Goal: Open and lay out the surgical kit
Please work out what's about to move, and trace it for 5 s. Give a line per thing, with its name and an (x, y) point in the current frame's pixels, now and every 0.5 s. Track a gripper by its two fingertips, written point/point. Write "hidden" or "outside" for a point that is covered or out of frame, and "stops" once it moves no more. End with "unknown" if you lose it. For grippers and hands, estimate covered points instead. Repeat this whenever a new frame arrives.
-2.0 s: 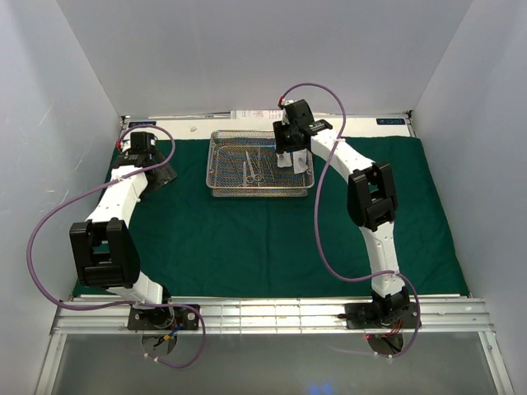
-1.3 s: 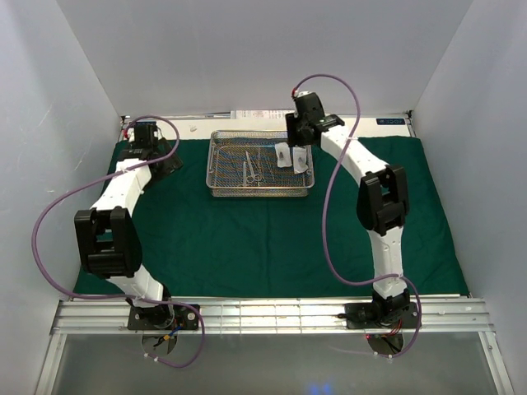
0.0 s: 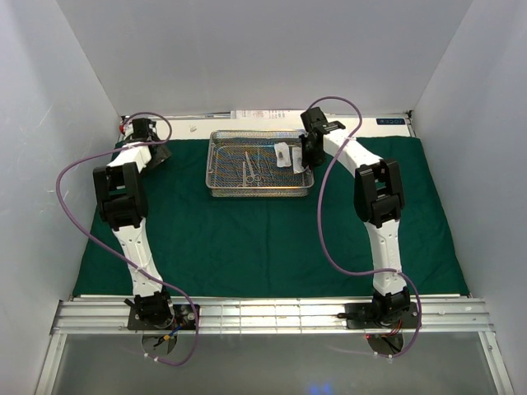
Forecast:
wire mesh tray: (260, 164) (265, 164) (297, 163) (328, 164) (349, 164) stops
white sealed packet: (283, 155) (287, 154) (318, 154) (346, 155) (367, 155) stops
white sealed packet: (300, 160) (303, 160) (335, 160) (364, 160) (385, 161) stops
thin metal tweezers: (270, 168) (274, 168) (305, 167) (334, 169) (356, 169) stops
broad metal tweezers: (245, 174) (249, 173) (279, 172) (308, 175) (329, 173) stops
robot's left gripper: (144, 173)/(162, 161) (139, 173)/(157, 160) (138, 173)/(157, 160) (137, 172)/(156, 159) (137, 172)/(155, 159) (136, 172)/(154, 159) (139, 178)/(157, 164) (153, 201)/(175, 187) (154, 205)/(177, 191) stops
robot's right gripper: (305, 167)/(309, 167) (312, 166)/(314, 166) (343, 165)/(345, 165) (376, 164)/(377, 164) (397, 166)/(399, 166) (395, 167)/(399, 167) (388, 144)/(406, 143) (360, 146)/(370, 145) (362, 159)/(371, 159) (364, 161)/(372, 160) (366, 160)/(366, 160)

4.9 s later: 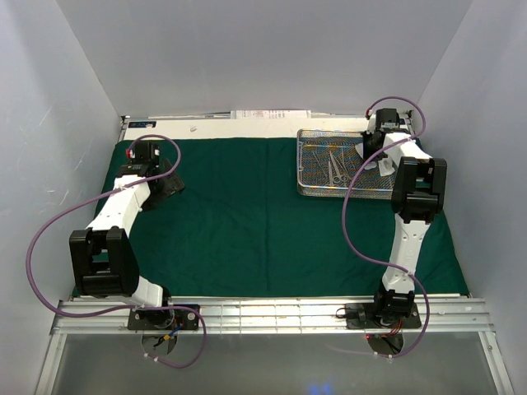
white sealed packet: (366, 156) (361, 158) (350, 193) (347, 234) stops
white sealed packet: (385, 162) (385, 162) hidden (385, 162) (385, 162) hidden (385, 162) (385, 162) (384, 162) (369, 172) (346, 193)
robot's left gripper: (156, 205)/(179, 192) (159, 197)/(182, 183) (161, 193)/(184, 180) (164, 194)/(186, 181) (164, 194)/(187, 181) (164, 195)/(187, 183) (167, 196)/(190, 184) (170, 198)/(192, 186) stops
robot's right gripper: (366, 160)/(367, 160) (367, 147)/(367, 147) (349, 211)/(350, 211) (344, 238)/(345, 238) (338, 225)/(354, 228) (364, 167)/(380, 169) (383, 158)/(392, 159) (381, 159)/(390, 159) (378, 163)/(387, 163) (381, 162)/(382, 162) (353, 158)/(354, 158)

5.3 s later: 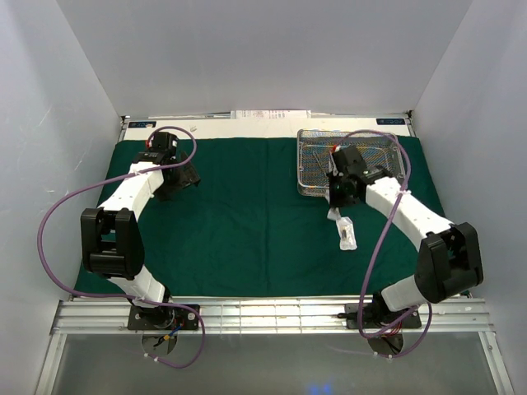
white sealed packet: (333, 204) (320, 238) (318, 237) (316, 235) stops
robot's right gripper: (332, 206)/(333, 206) (319, 240)/(320, 240) (316, 238)/(318, 238) (314, 233)/(318, 233) (307, 233)/(318, 232) (293, 209)/(310, 206) (348, 161)/(357, 162) (359, 162)/(365, 163) (353, 159)/(356, 159) stops

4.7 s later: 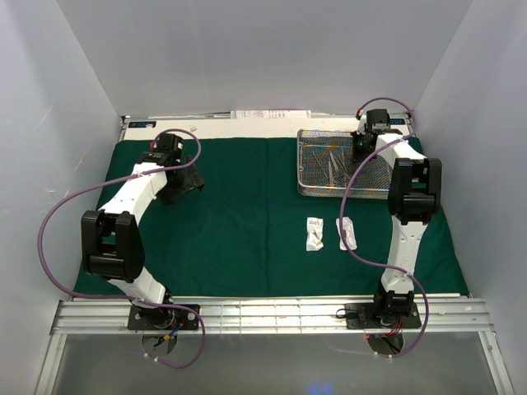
thin metal tweezers: (356, 170) (356, 170) (356, 170) (356, 170) (356, 170) (356, 170) (356, 160) (311, 160) (280, 164) (273, 167) (271, 170)
robot's left gripper: (175, 202)/(199, 190) (176, 202)/(200, 190) (177, 202)/(201, 191) (177, 202)/(201, 191) (178, 202)/(202, 191) (178, 202)/(202, 191) (184, 189)/(207, 177) (215, 163)/(238, 150) (253, 163)/(268, 155) (260, 165)/(270, 160) (256, 165)/(264, 161)
robot's right gripper: (354, 161)/(354, 161) (353, 161)/(355, 161) (353, 161)/(356, 161) (356, 157)/(360, 157) (354, 178)/(357, 179) (357, 179)/(357, 179) (358, 169)/(358, 169) (307, 161)/(307, 161) (281, 177)/(281, 177) (277, 181)/(277, 181) (274, 183)/(274, 183)

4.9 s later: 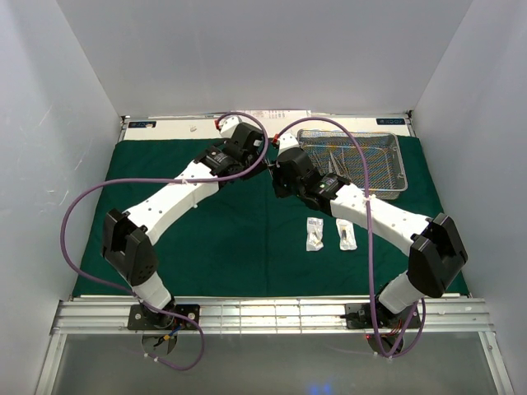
thin metal tweezers: (271, 170) (271, 170) (270, 172) (269, 173) hidden hidden hidden (257, 181) (236, 176) (204, 170) (190, 167)
robot's left gripper: (256, 168)/(264, 164) (259, 166)/(268, 161) (258, 172)/(266, 166) (261, 167)/(269, 163) (261, 170)/(267, 167) (264, 173)/(266, 172) (265, 173)/(266, 173) (261, 175)/(262, 175) (229, 161)/(230, 161) (205, 165)/(205, 165) (190, 164)/(190, 164)
robot's right gripper: (274, 183)/(274, 183) (272, 183)/(272, 183) (271, 184)/(271, 184) (267, 183)/(267, 183) (267, 184)/(267, 184) (268, 184)/(268, 184) (268, 185)/(268, 185) (266, 186)/(269, 185) (275, 187)/(284, 185) (301, 191)/(312, 189) (312, 192)/(322, 190)

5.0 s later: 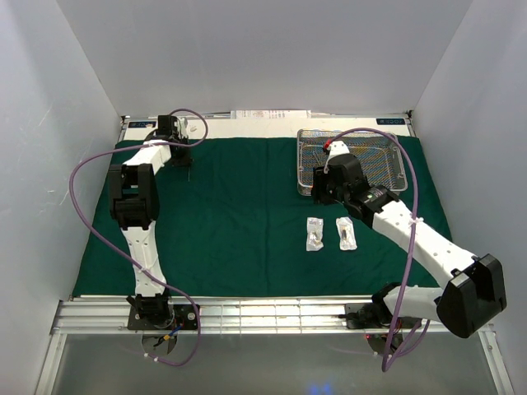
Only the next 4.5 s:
broad metal tweezers: hidden hidden hidden hidden (330, 173) (330, 173) (330, 173) (329, 170) (319, 162) (293, 157)
robot's left gripper: (190, 164)/(191, 164) (192, 163)/(192, 163) (188, 164)/(196, 164) (177, 158)/(198, 154) (166, 154)/(189, 143) (170, 172)/(193, 160) (172, 173)/(195, 161) (174, 175)/(197, 163) (187, 166)/(209, 153) (234, 154)/(254, 140)
robot's right gripper: (312, 192)/(322, 190) (311, 193)/(322, 191) (311, 193)/(321, 192) (319, 180)/(329, 179) (340, 164)/(343, 164) (326, 172)/(328, 171) (323, 174)/(326, 174) (325, 174)/(325, 174) (323, 156)/(323, 156) (299, 167)/(299, 167)

